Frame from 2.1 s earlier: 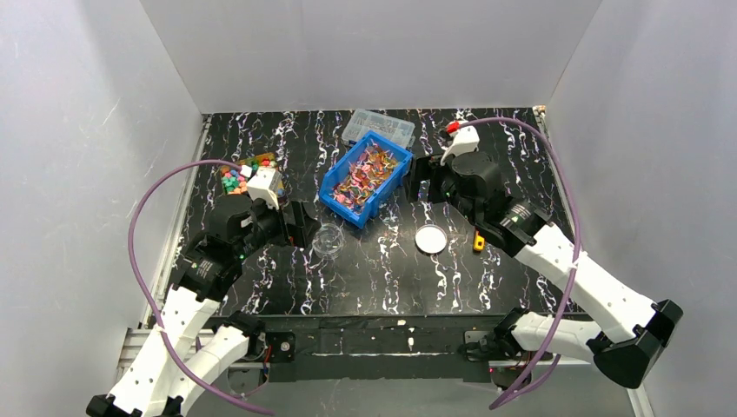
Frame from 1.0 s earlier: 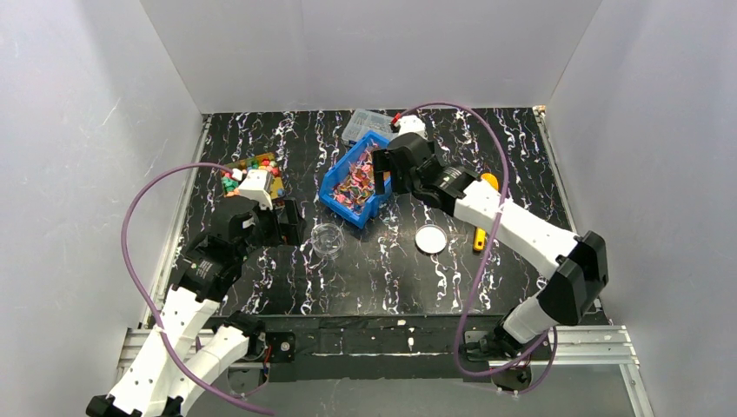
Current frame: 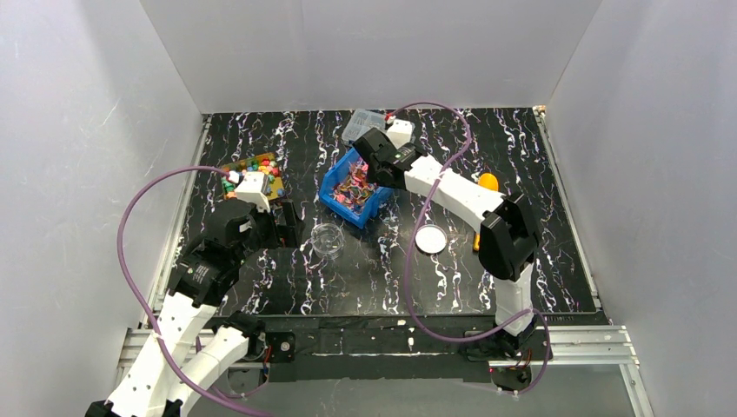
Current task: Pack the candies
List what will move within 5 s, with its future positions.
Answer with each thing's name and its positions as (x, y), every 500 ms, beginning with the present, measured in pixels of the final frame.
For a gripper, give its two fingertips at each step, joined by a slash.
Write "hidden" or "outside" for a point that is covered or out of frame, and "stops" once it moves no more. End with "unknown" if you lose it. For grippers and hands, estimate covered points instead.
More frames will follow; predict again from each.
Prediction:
blue bin of lollipops: (363, 180) (363, 182) (364, 184) (370, 183) (385, 179) stops
robot's left gripper: (270, 218)/(304, 223) (273, 219)/(306, 224) (273, 219)/(306, 224) (275, 219)/(308, 225) (276, 219)/(309, 225) (276, 219)/(309, 224) (263, 208)/(299, 208) (236, 189)/(268, 181) (224, 191)/(250, 181) (215, 200)/(234, 189) (218, 198)/(230, 192)
robot's right gripper: (380, 175)/(401, 179) (386, 177)/(394, 180) (395, 174)/(396, 174) (401, 170)/(402, 171) (420, 167)/(421, 167) (419, 160)/(434, 162) (389, 166)/(407, 165) (379, 194)/(397, 191) (374, 214)/(390, 210) (364, 232)/(380, 227) (360, 237)/(374, 231)

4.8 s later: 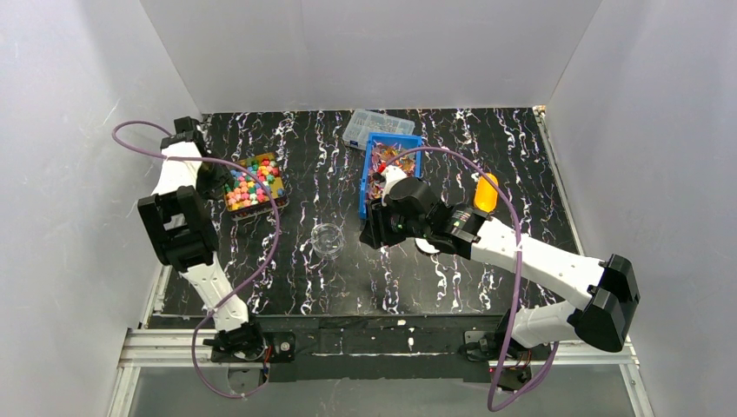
tray of colorful candies: (253, 185) (253, 185) (259, 181) (288, 180) (314, 181) (325, 182) stops
robot's left gripper: (218, 198)/(229, 192) (226, 201)/(229, 200) (235, 200)/(236, 199) (265, 195)/(265, 195) (292, 195)/(292, 195) (294, 194)/(299, 193) (284, 192)/(299, 190) (287, 219)/(304, 217) (305, 239)/(321, 236) (312, 237)/(327, 235) (327, 245)/(339, 245)
robot's right gripper: (360, 237)/(374, 231) (360, 239)/(373, 234) (362, 240)/(374, 236) (367, 237)/(379, 233) (375, 239)/(390, 234) (387, 239)/(405, 233) (401, 229)/(425, 223) (422, 212)/(447, 209) (434, 210)/(458, 209) (433, 213)/(457, 213) (433, 216)/(456, 216)

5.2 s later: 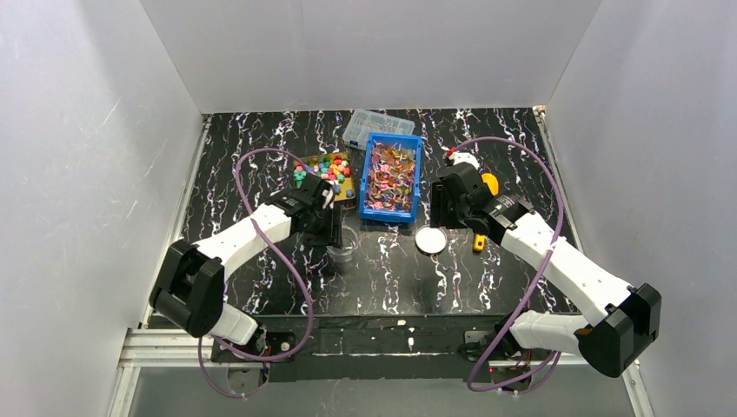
clear round jar: (342, 244) (359, 249) stops
yellow scoop: (484, 210) (484, 210) (484, 210) (484, 210) (484, 210) (484, 210) (482, 208) (477, 200) (454, 177) (420, 190) (385, 227)
robot's left gripper: (329, 246)/(342, 247) (345, 252)/(357, 254) (342, 245)/(359, 249) (332, 232)/(356, 240) (321, 230)/(350, 245) (322, 247)/(348, 263) (322, 247)/(347, 263) (320, 245)/(346, 259) (323, 234)/(351, 246) (315, 214)/(342, 220) (320, 224)/(340, 222)
robot's right gripper: (433, 216)/(457, 216) (438, 214)/(462, 214) (457, 207)/(483, 210) (471, 211)/(503, 220) (468, 219)/(497, 228) (469, 225)/(488, 231) (475, 224)/(484, 227) (474, 208)/(484, 211) (441, 196)/(451, 195) (410, 220)/(419, 215) (396, 254)/(402, 245)

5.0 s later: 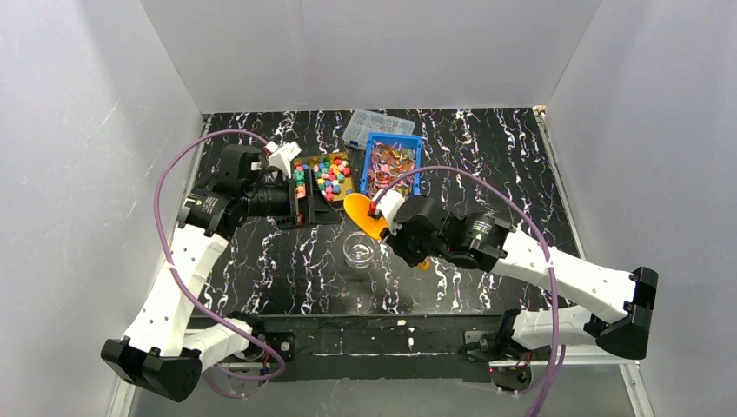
yellow scoop: (383, 228) (372, 248) (365, 257) (366, 257) (368, 261) (374, 263) (376, 264) (376, 265) (377, 266) (375, 259) (386, 245)
robot's left gripper: (319, 222)/(339, 221) (322, 241)/(340, 238) (324, 244)/(334, 242) (328, 245)/(328, 245) (329, 251)/(329, 251) (330, 252)/(330, 252) (330, 254)/(330, 254) (331, 254)/(331, 254) (331, 257)/(332, 257) (325, 243)/(338, 239) (311, 221)/(335, 218)
robot's right gripper: (395, 251)/(402, 242) (389, 264)/(394, 254) (385, 270)/(390, 258) (385, 272)/(389, 260) (377, 275)/(385, 254) (380, 278)/(387, 257) (379, 275)/(386, 257) (375, 272)/(379, 260) (375, 275)/(379, 263) (378, 266)/(383, 255) (394, 235)/(401, 226)

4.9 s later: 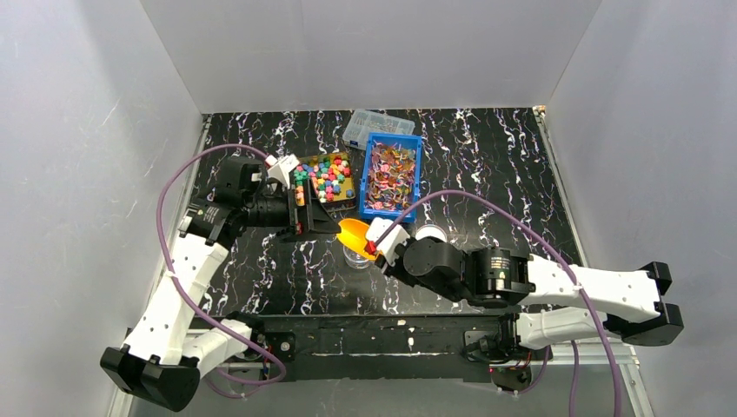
blue bin of lollipops: (390, 177) (390, 177) (390, 177) (390, 177) (390, 177) (392, 178) (396, 180) (398, 190) (398, 199) stops
yellow scoop: (379, 251) (406, 226) (422, 217) (424, 219) (424, 220) (426, 222) (429, 227) (432, 235) (433, 244) (429, 242) (421, 234)
robot's left gripper: (318, 233)/(338, 230) (313, 210)/(337, 206) (336, 183)/(356, 179) (353, 168)/(371, 165) (365, 170)/(373, 168) (368, 169)/(370, 169) (372, 175)/(374, 174) (379, 191)/(381, 190) (379, 202)/(381, 201) stops
robot's right gripper: (385, 257)/(391, 247) (404, 223)/(413, 216) (420, 222)/(430, 216) (423, 224)/(433, 219) (422, 225)/(432, 220) (423, 228)/(432, 223) (426, 233)/(436, 228) (432, 241)/(442, 236) (432, 252)/(441, 246) (428, 247)/(437, 243) (420, 238)/(429, 233)

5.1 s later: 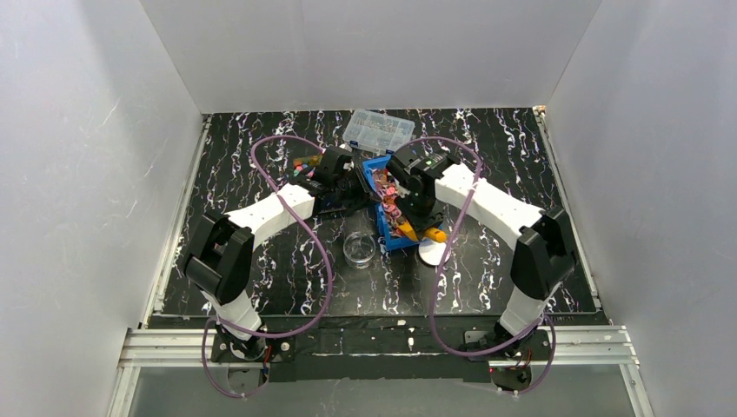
yellow scoop: (419, 232) (415, 227) (419, 230) (424, 232) (429, 233) (433, 231) (433, 235) (420, 242) (405, 254) (395, 258) (390, 256)
robot's left gripper: (379, 202)/(381, 202) (378, 204)/(380, 203) (379, 205)/(381, 204) (381, 198)/(384, 197) (381, 192)/(383, 192) (375, 197)/(388, 193) (362, 191)/(386, 186) (336, 206)/(364, 205) (313, 236)/(342, 239) (303, 253)/(330, 259) (300, 258)/(327, 265)
robot's right gripper: (420, 238)/(429, 233) (413, 232)/(421, 228) (416, 233)/(425, 229) (421, 234)/(429, 230) (424, 233)/(433, 229) (427, 230)/(436, 226) (430, 230)/(438, 226) (425, 241)/(433, 235) (409, 257)/(417, 250) (397, 268)/(404, 260) (391, 265)/(398, 257)

